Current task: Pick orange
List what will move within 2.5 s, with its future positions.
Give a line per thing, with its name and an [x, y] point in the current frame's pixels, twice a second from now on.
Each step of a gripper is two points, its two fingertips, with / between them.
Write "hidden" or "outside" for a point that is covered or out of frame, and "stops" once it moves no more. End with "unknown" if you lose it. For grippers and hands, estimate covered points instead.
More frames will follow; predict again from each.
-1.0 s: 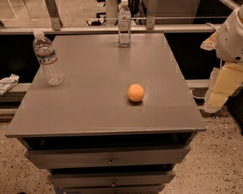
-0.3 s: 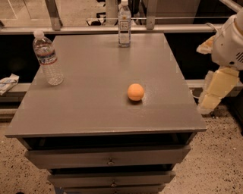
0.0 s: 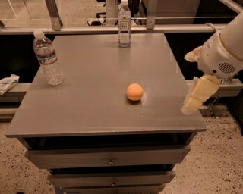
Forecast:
robot gripper: [186, 111]/[185, 58] [168, 108]/[172, 61] [154, 104]/[161, 63] [143, 106]/[153, 67] [133, 102]/[143, 75] [131, 97]/[137, 79]

